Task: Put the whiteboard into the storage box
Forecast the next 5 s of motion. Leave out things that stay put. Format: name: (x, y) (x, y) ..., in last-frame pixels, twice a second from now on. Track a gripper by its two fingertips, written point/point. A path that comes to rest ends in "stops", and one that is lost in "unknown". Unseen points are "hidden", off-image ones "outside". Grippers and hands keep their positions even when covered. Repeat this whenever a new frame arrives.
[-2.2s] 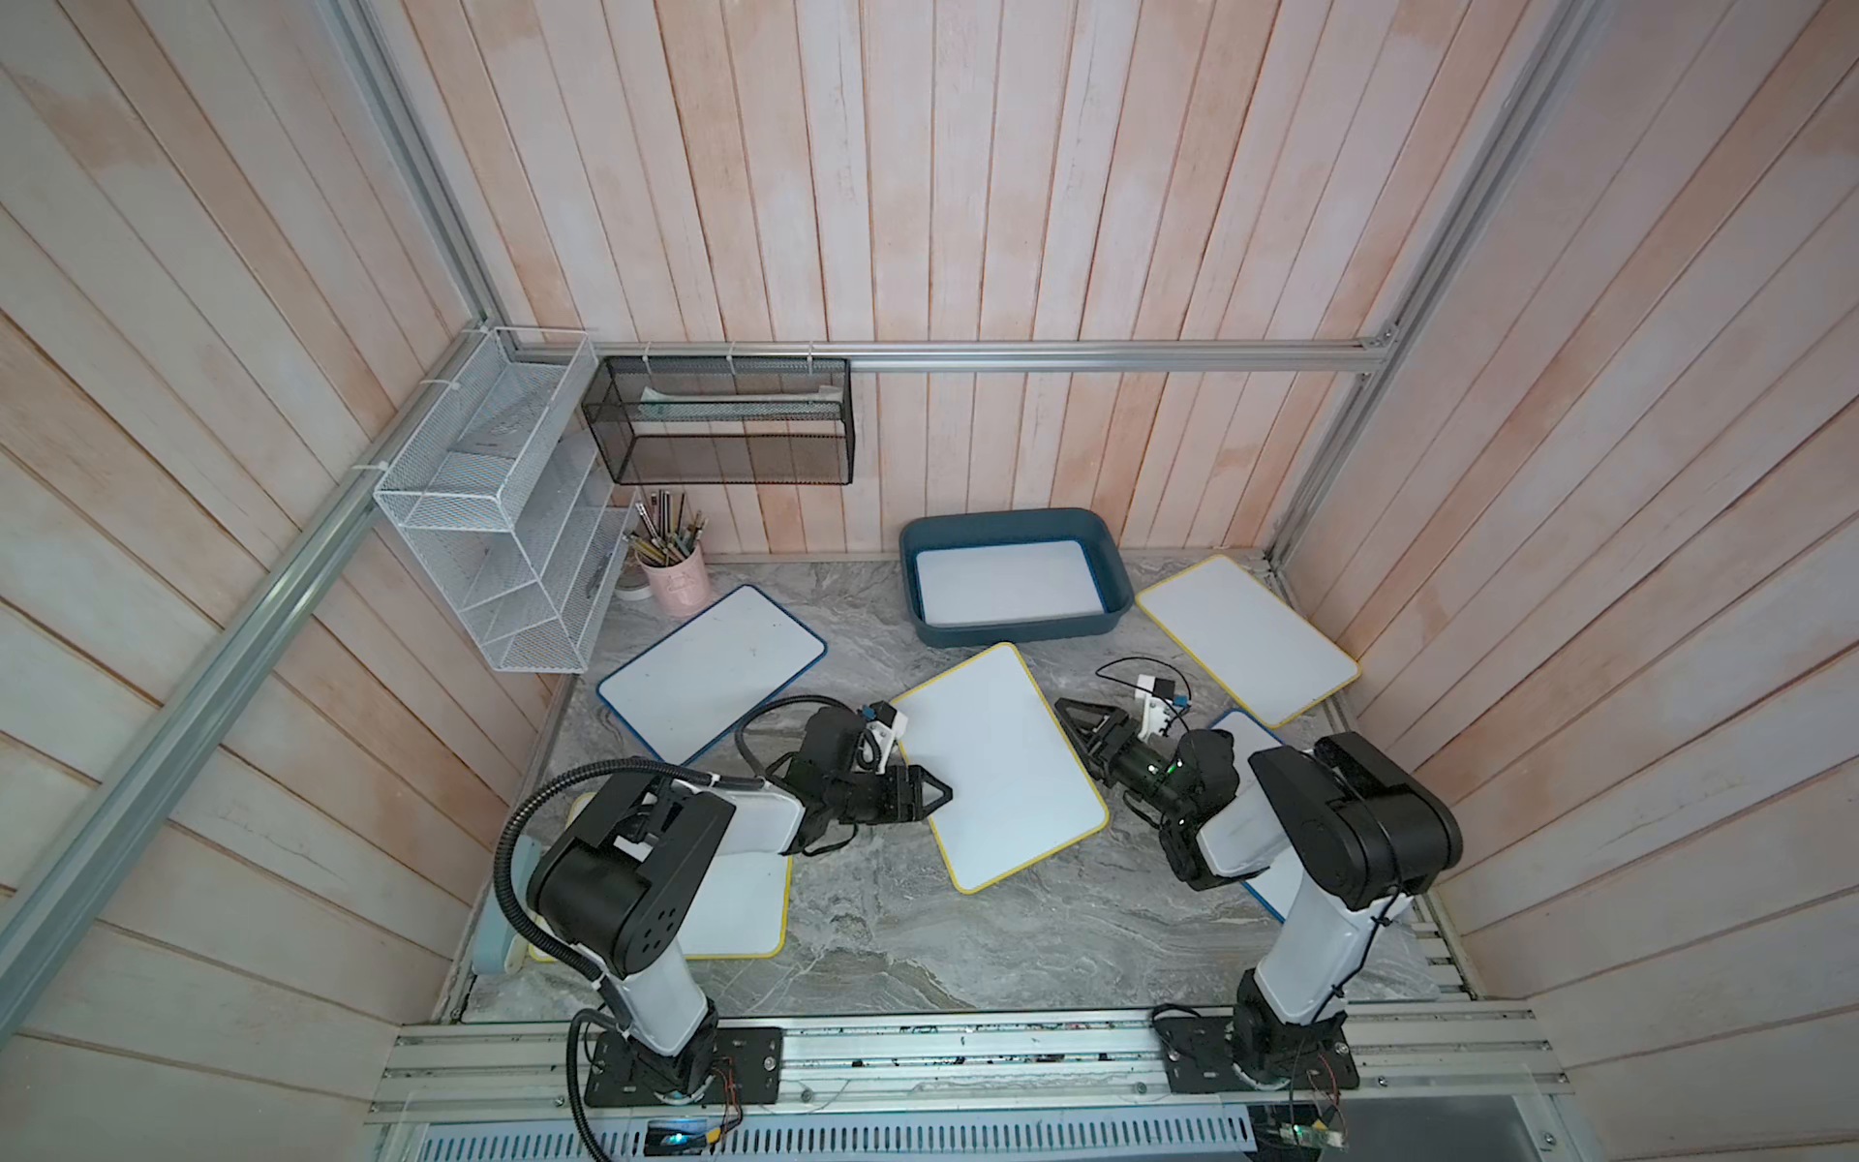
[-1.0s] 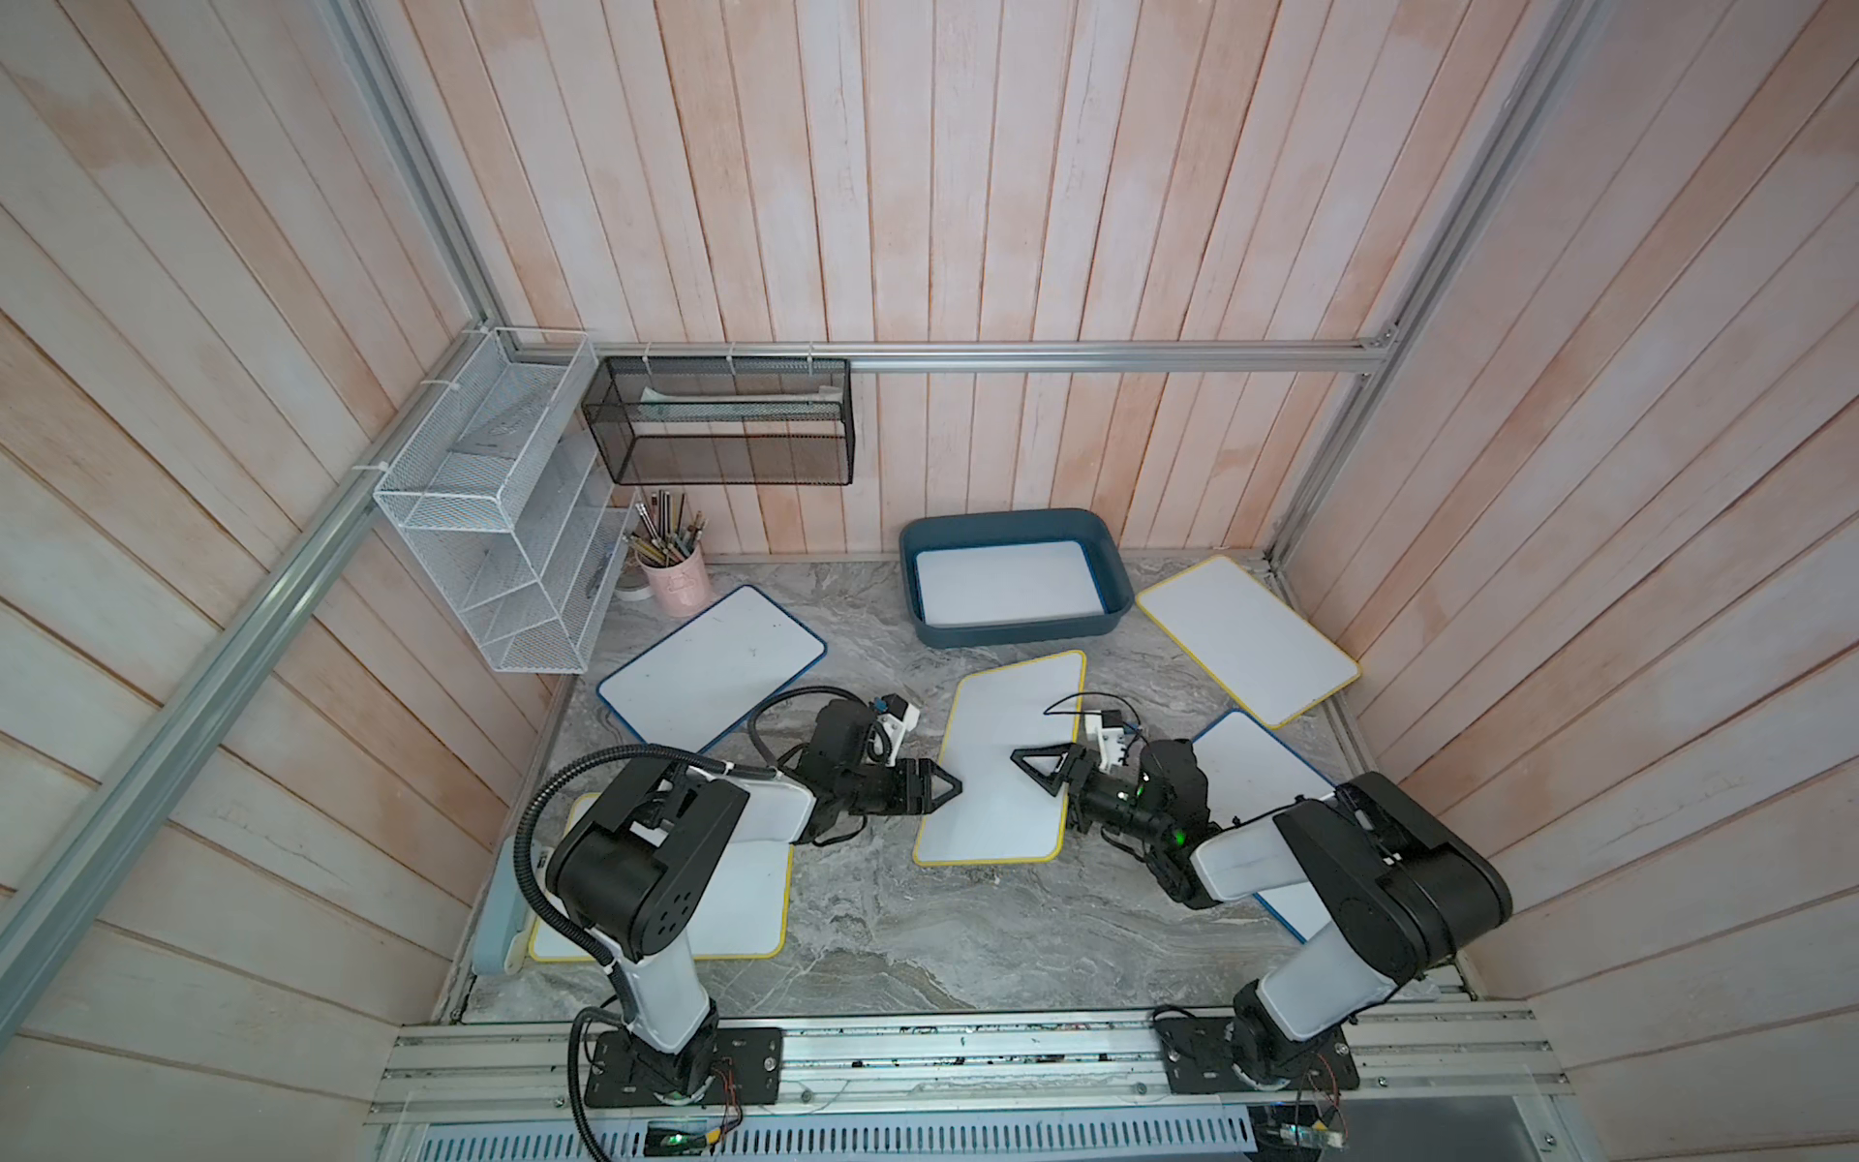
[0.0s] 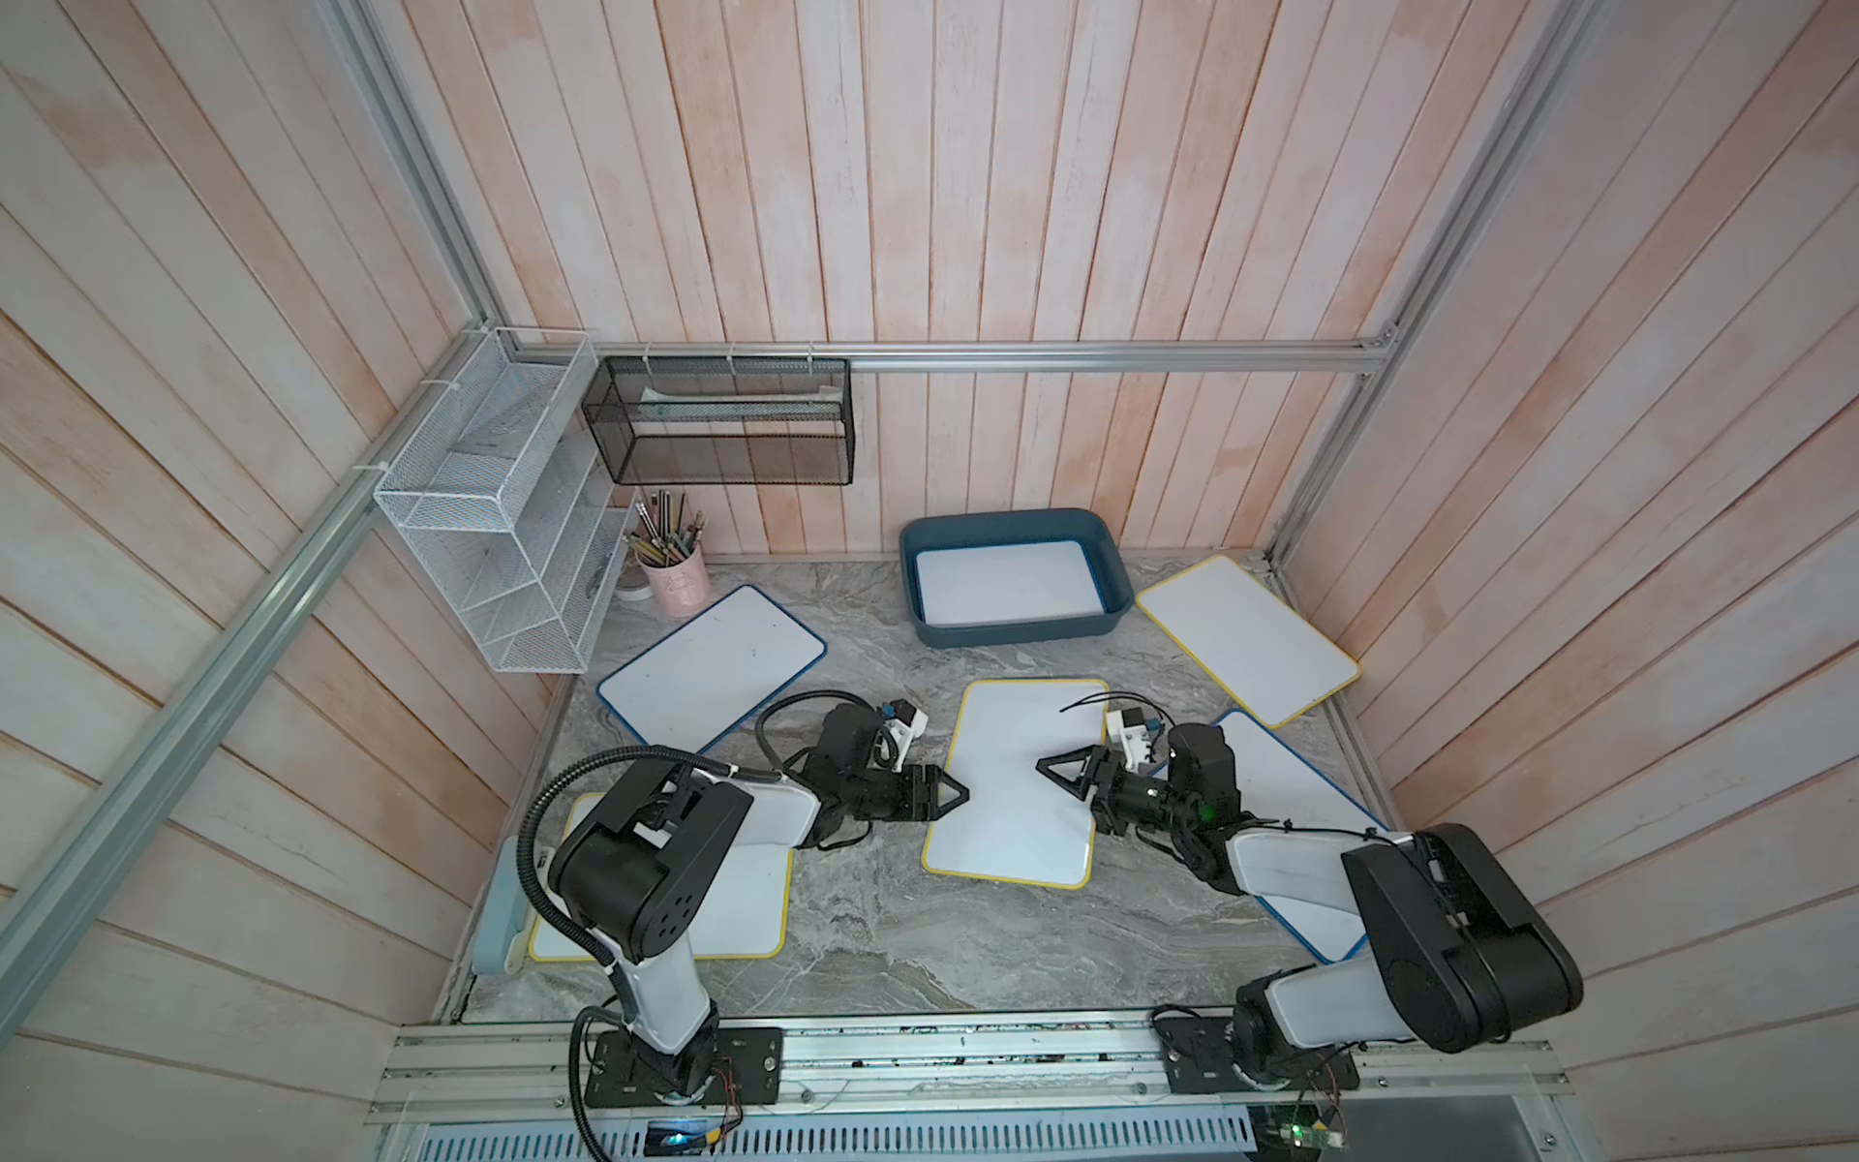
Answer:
yellow-framed whiteboard: (1017, 779) (1019, 779) (1017, 776) (1022, 770) (1032, 753) (1054, 724) (1062, 711) (1052, 697) (1028, 698) (1016, 699) (1009, 692)
robot's left gripper: (937, 797)/(968, 796) (937, 797)/(968, 795) (932, 791)/(964, 787) (919, 770)/(951, 766) (906, 756)/(937, 752) (902, 746)/(933, 742) (896, 733)/(928, 730) (919, 723)/(945, 721) (945, 713)/(964, 712) (959, 708)/(969, 708) (959, 705)/(964, 705)
robot's right gripper: (1040, 764)/(1053, 787) (1054, 771)/(1063, 786) (1060, 783)/(1062, 786) (1066, 777)/(1067, 779) (1077, 768)/(1078, 769) (1094, 734)/(1095, 734) (1104, 726)/(1104, 727) (1099, 709)/(1099, 709) (1077, 712)/(1078, 713) stops

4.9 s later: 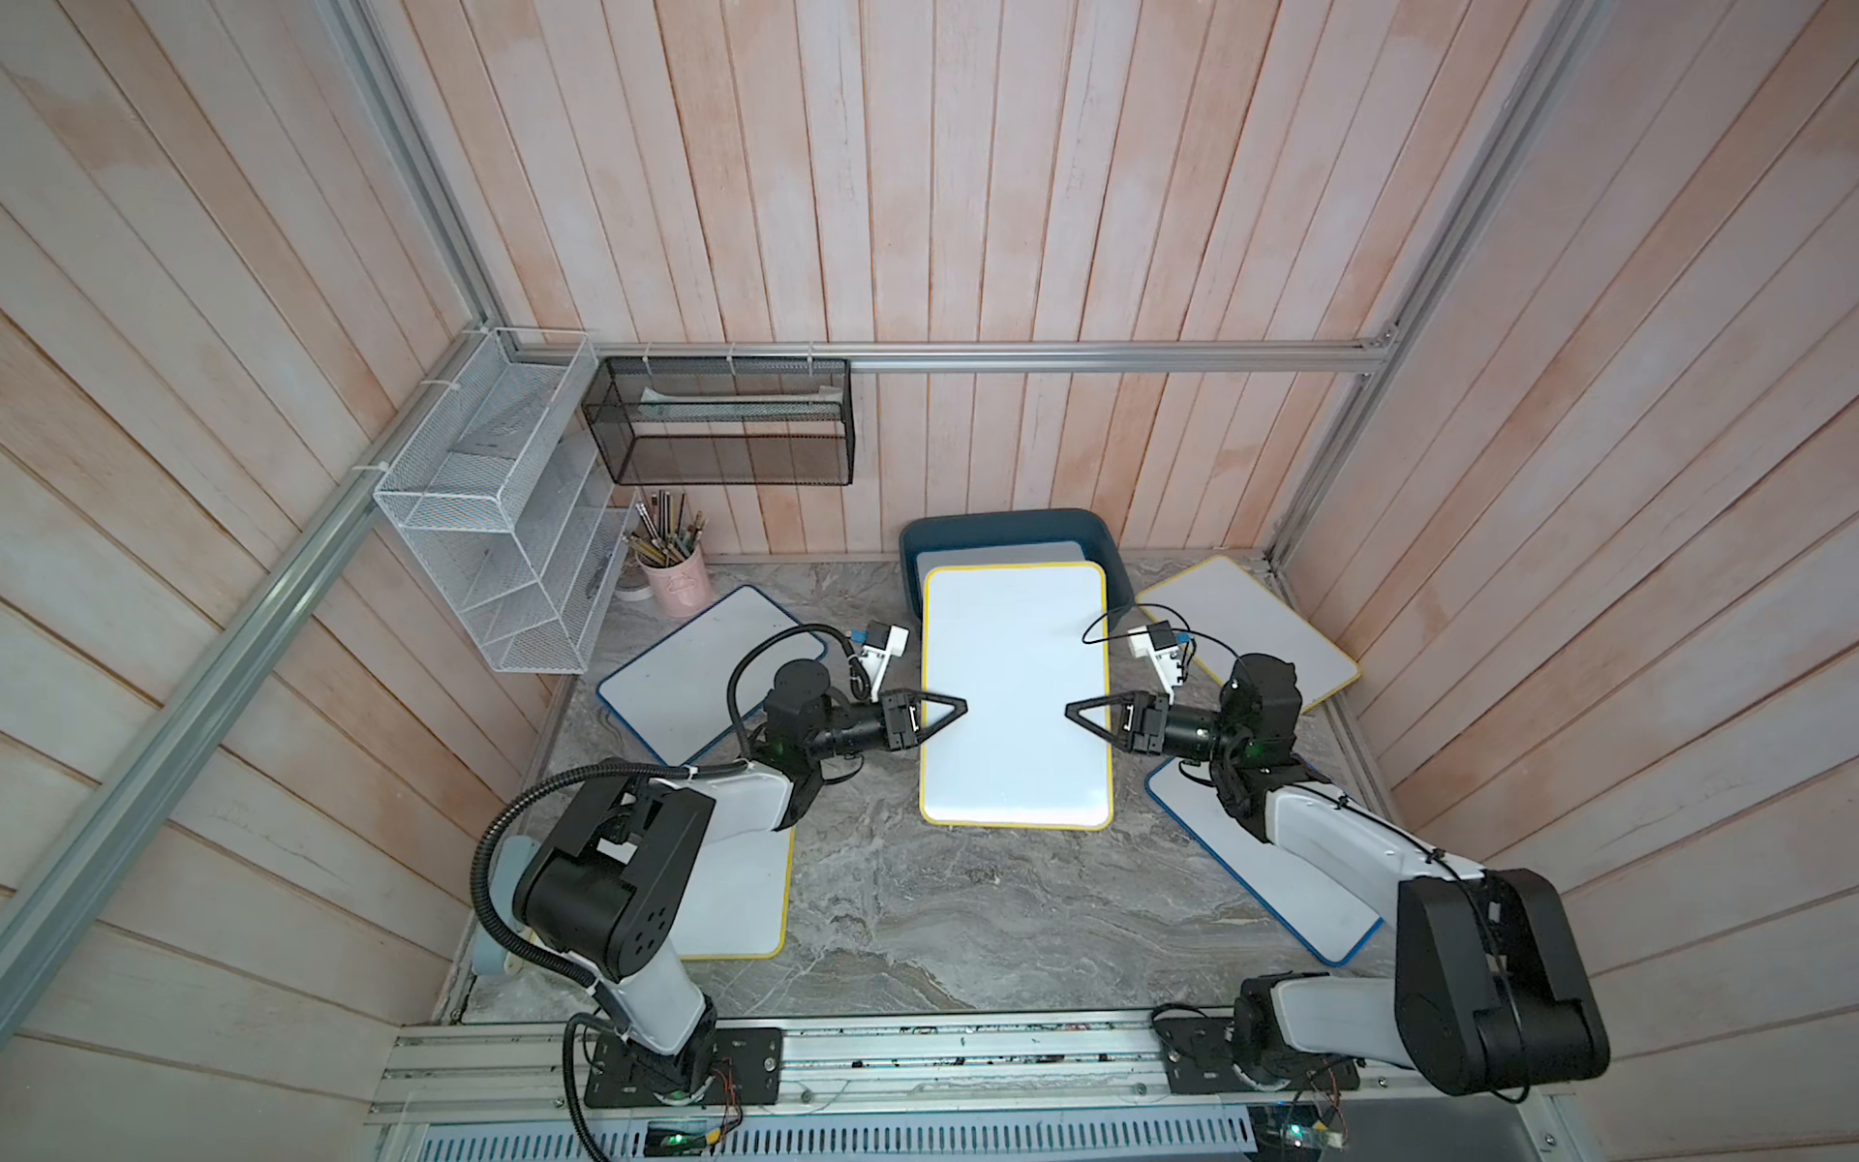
yellow-framed whiteboard: (1014, 694) (988, 685) (963, 651) (960, 596) (1004, 560) (1007, 550) (1030, 551) (1011, 569) stops
robot's left gripper: (960, 706)/(965, 706) (954, 701)/(957, 701) (911, 673)/(912, 672) (926, 610)/(927, 608) (995, 577)/(996, 575) (1007, 564)/(1007, 562) (1036, 573)/(1036, 571) (1018, 585)/(1018, 583) (1002, 584)/(1003, 582) (1008, 591)/(1009, 563) (985, 609)/(988, 562)
robot's right gripper: (1068, 709)/(1068, 709) (1063, 704)/(1064, 707) (1088, 693)/(1096, 702) (1114, 697)/(1127, 706) (1124, 711)/(1138, 717) (1125, 721)/(1138, 728) (1133, 735)/(1146, 742) stops

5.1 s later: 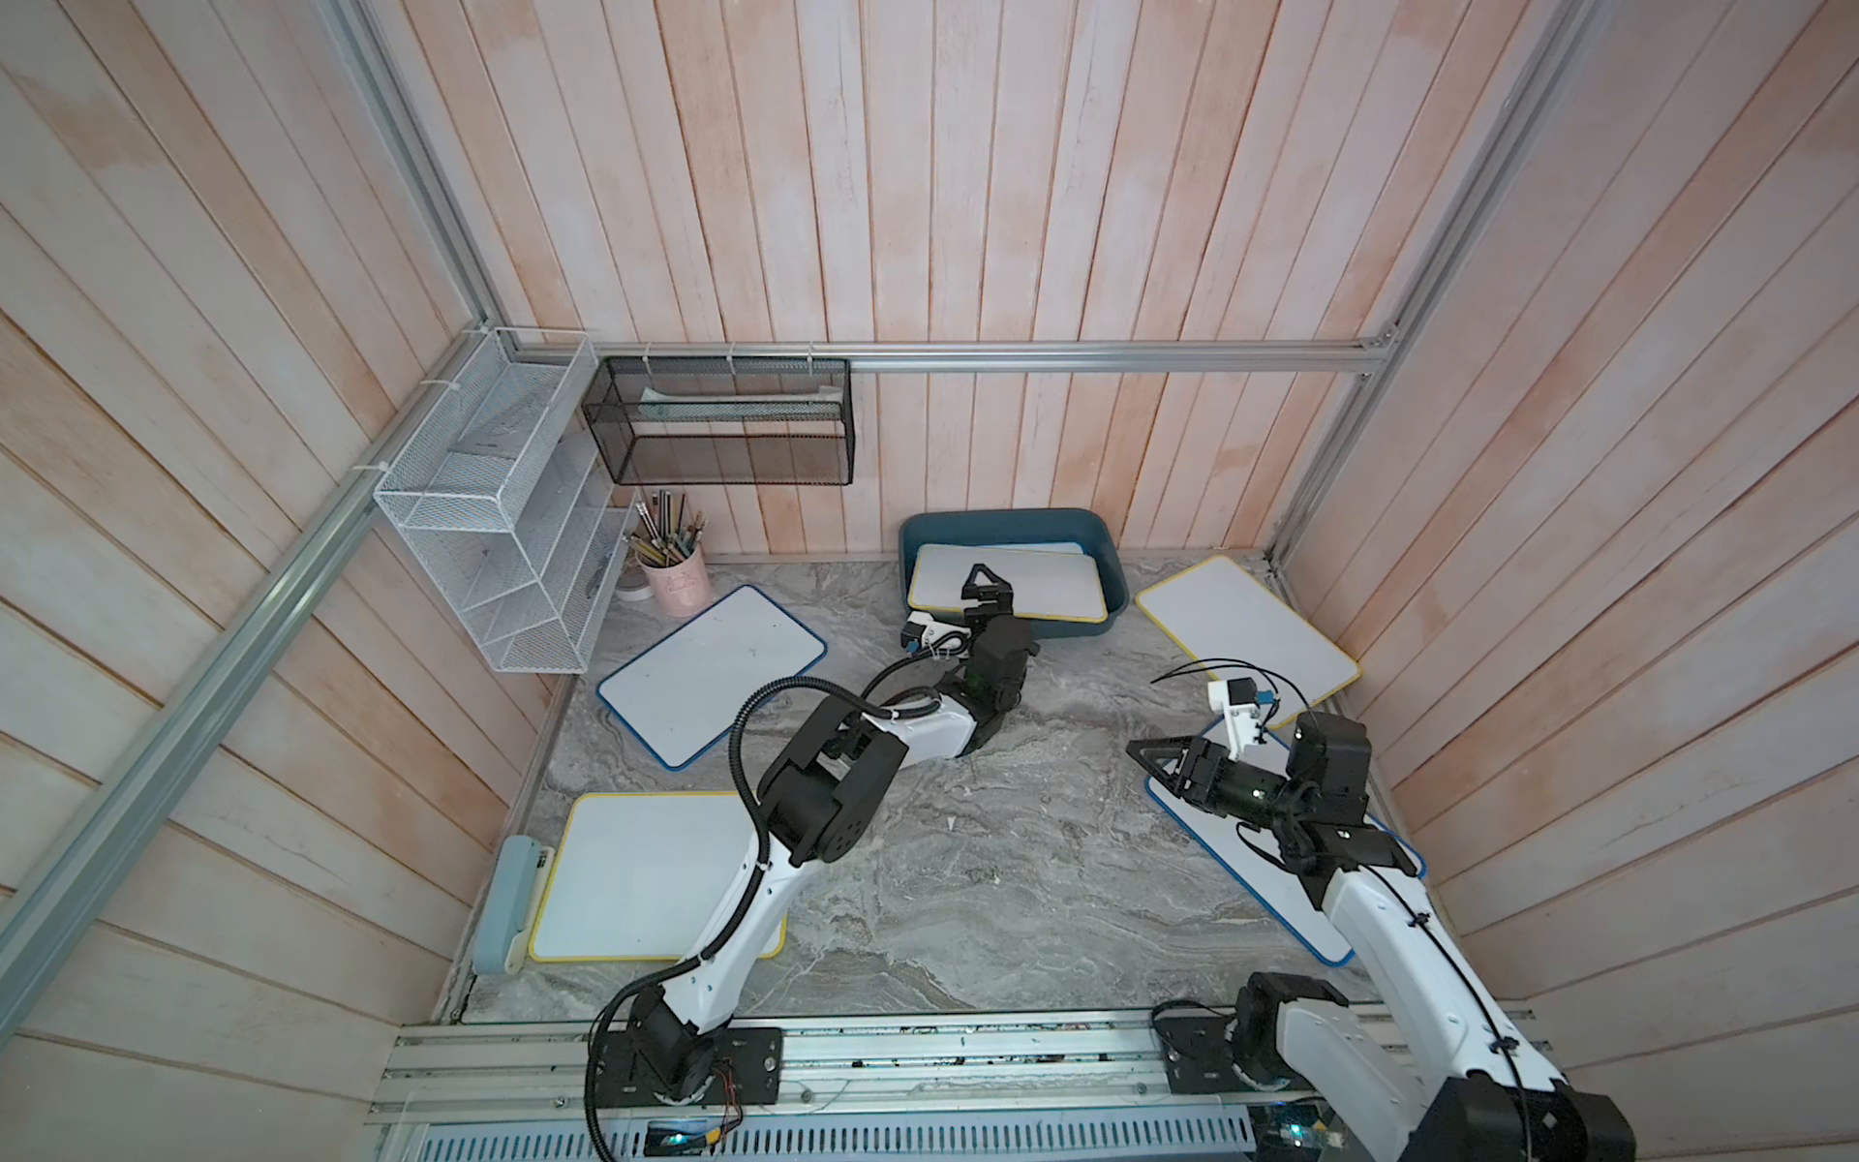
robot's left gripper: (974, 611)/(976, 564) (921, 623)/(932, 575) (873, 630)/(897, 588) (874, 603)/(904, 571) (869, 628)/(899, 596) (845, 644)/(877, 611) (792, 687)/(845, 658) (656, 799)/(718, 752) (588, 873)/(641, 809) (555, 858)/(607, 797) (551, 835)/(602, 776)
robot's right gripper: (1132, 745)/(1147, 755) (1132, 728)/(1148, 741) (1135, 638)/(1153, 654) (1130, 559)/(1147, 573) (1088, 585)/(1099, 592) (1085, 603)/(1095, 610) (1080, 595)/(1100, 602) (999, 668)/(1019, 668) (988, 677)/(1008, 675) (992, 690)/(1013, 687) (1005, 701)/(1026, 699)

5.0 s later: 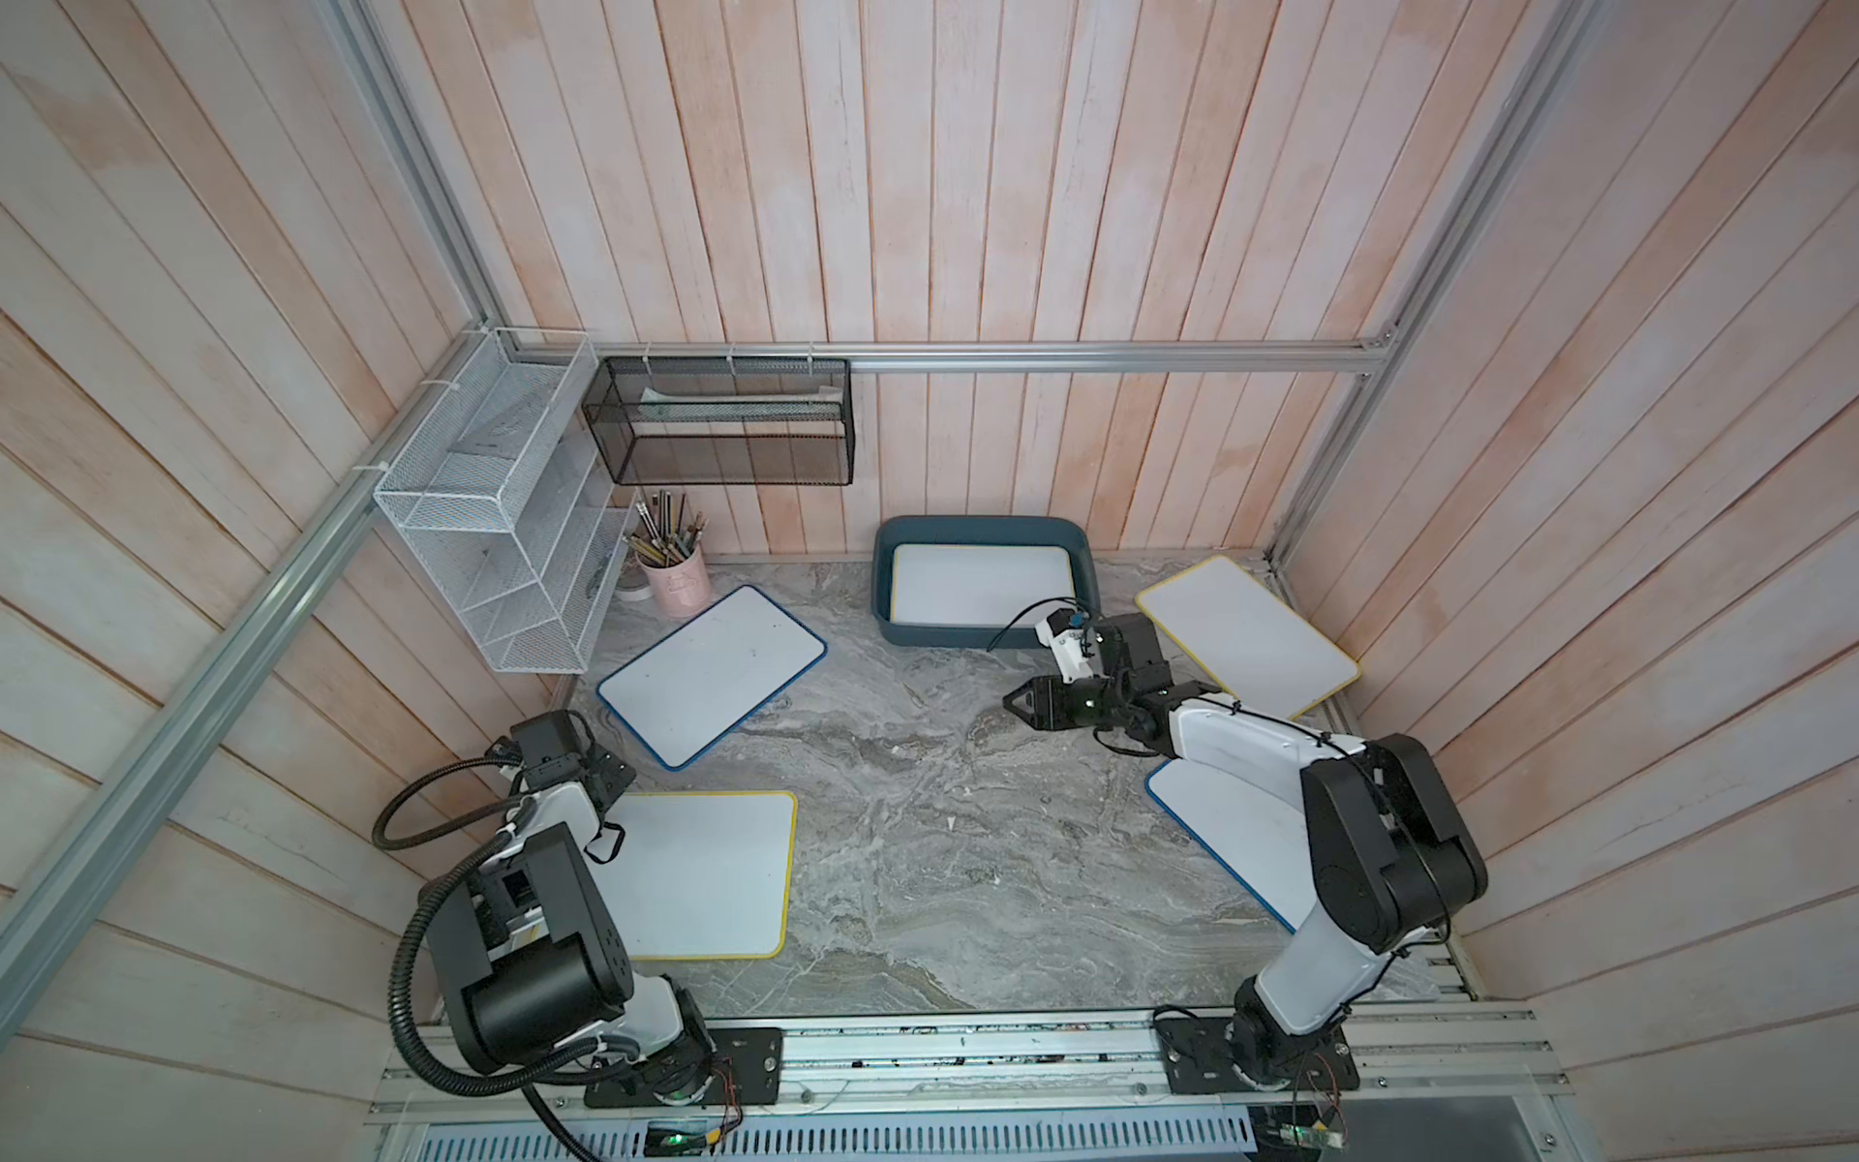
yellow-framed whiteboard: (668, 874) (668, 874) (668, 874) (673, 874) (682, 874) (691, 874) (714, 878) (747, 884) (780, 890) (797, 894) (799, 877)
robot's left gripper: (551, 835)/(602, 776) (557, 832)/(607, 774) (573, 848)/(621, 786) (554, 844)/(604, 785) (576, 852)/(624, 792) (602, 856)/(650, 795) (563, 859)/(607, 795) (568, 863)/(604, 804) (647, 840)/(677, 791) (694, 832)/(722, 784) (694, 830)/(722, 782)
robot's right gripper: (1005, 701)/(1026, 699) (1012, 698)/(1033, 697) (1015, 693)/(1036, 693) (1013, 695)/(1033, 694) (1016, 691)/(1037, 690) (1010, 694)/(1030, 692) (1008, 693)/(1027, 691) (1009, 689)/(1029, 687) (1021, 682)/(1041, 681) (965, 826)/(983, 821) (925, 927)/(943, 925)

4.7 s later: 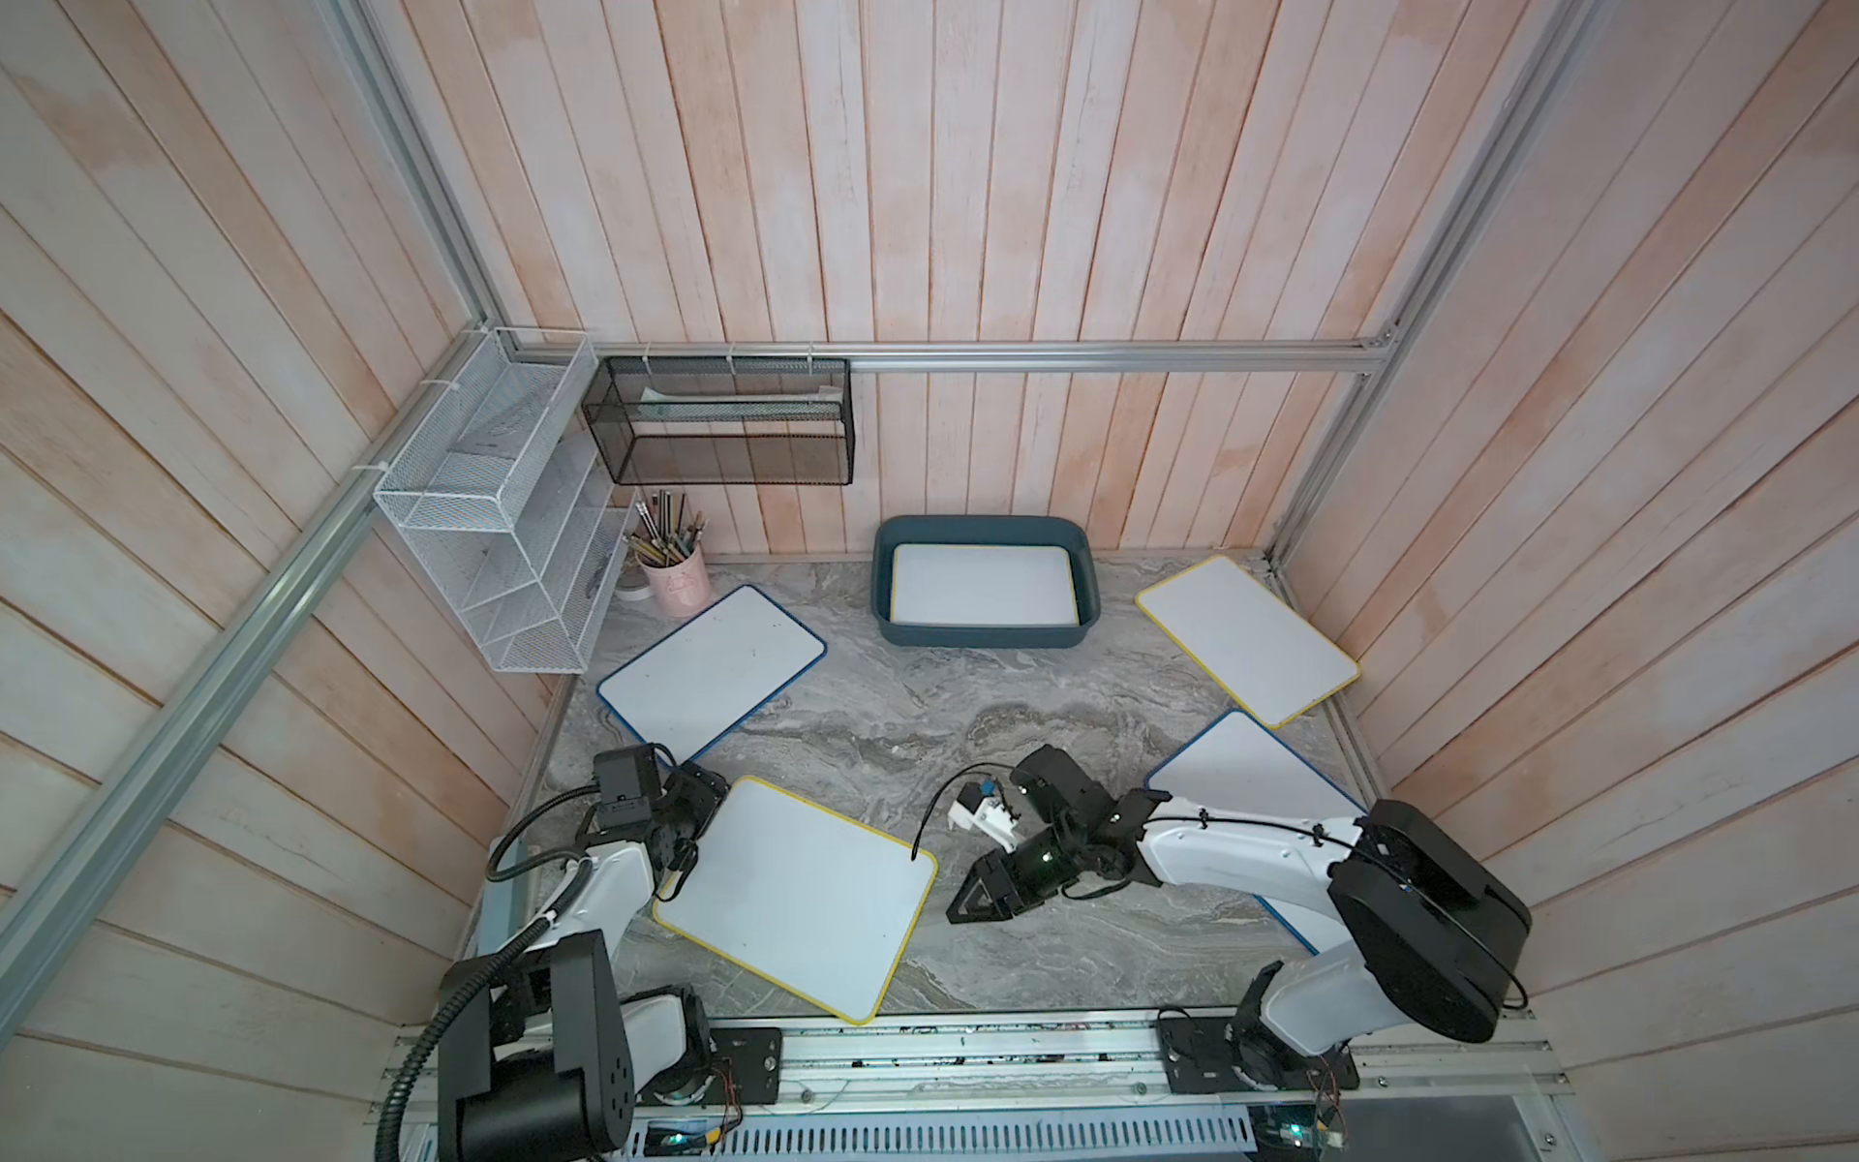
yellow-framed whiteboard: (799, 895) (799, 866) (799, 837) (876, 818) (950, 808) (974, 808) (971, 812) (979, 816) (990, 819) (990, 812) (990, 797)
robot's left gripper: (695, 830)/(722, 782) (694, 830)/(723, 783) (683, 828)/(713, 782) (736, 829)/(766, 789) (863, 845)/(897, 812) (840, 743)/(884, 725) (900, 749)/(937, 738) (915, 844)/(954, 833) (904, 824)/(946, 807) (910, 811)/(948, 791) (907, 796)/(944, 776)
robot's right gripper: (950, 915)/(968, 909) (911, 917)/(929, 916) (892, 791)/(910, 795) (950, 731)/(968, 736) (1020, 744)/(1040, 749) (1039, 875)/(1062, 881) (1042, 874)/(1065, 883) (1044, 788)/(1067, 797) (1065, 775)/(1088, 783) (1043, 770)/(1061, 779) (1044, 745)/(1060, 757)

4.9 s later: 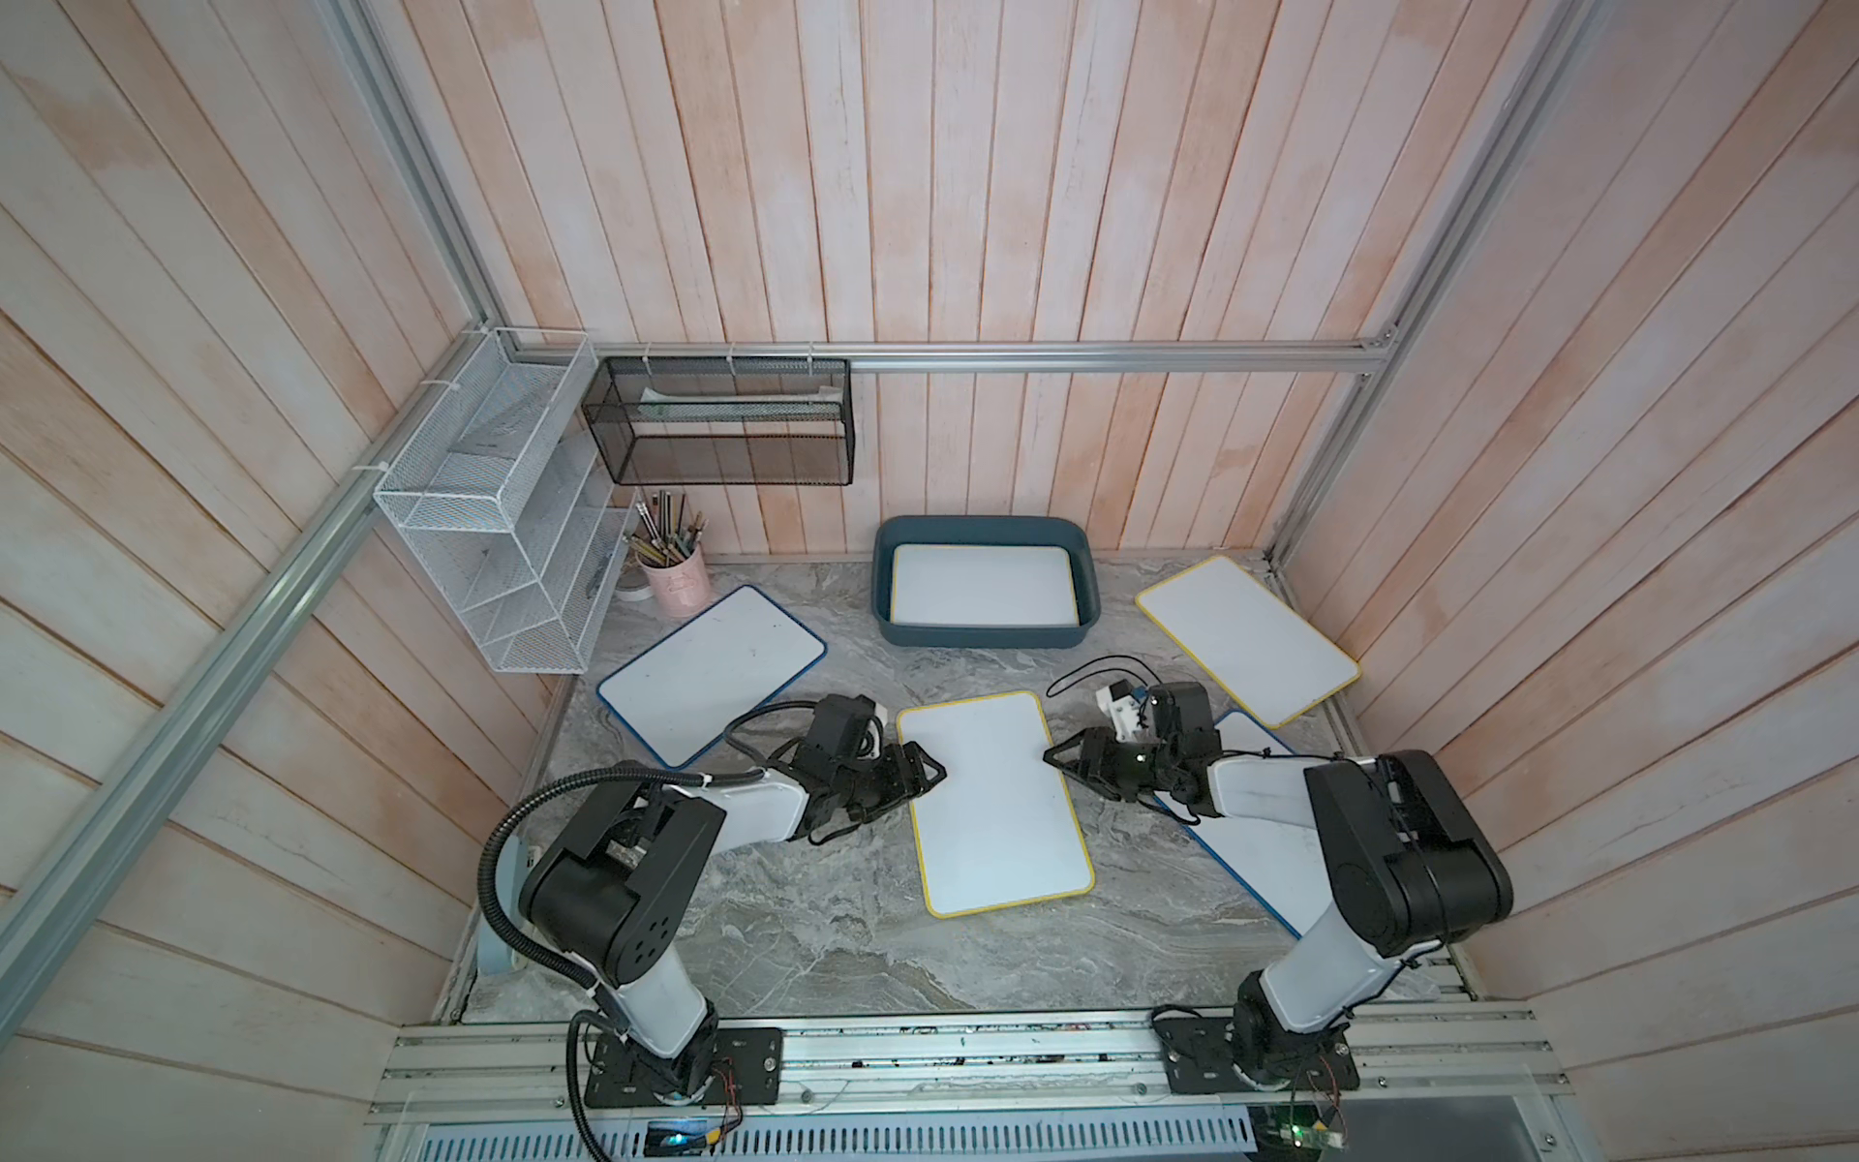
yellow-framed whiteboard: (990, 802) (990, 776) (993, 773) (990, 772) (986, 770) (985, 764) (985, 762) (985, 754) stops
robot's right gripper: (1044, 755)/(1060, 768) (1040, 708)/(1049, 719) (1045, 704)/(1050, 717) (1048, 696)/(1047, 711) (1059, 717)/(1057, 735) (1055, 710)/(1052, 729) (1057, 711)/(1054, 730) (1038, 692)/(1033, 709) (1018, 698)/(1012, 715) (1014, 687)/(1015, 701) (1006, 706)/(1012, 714)

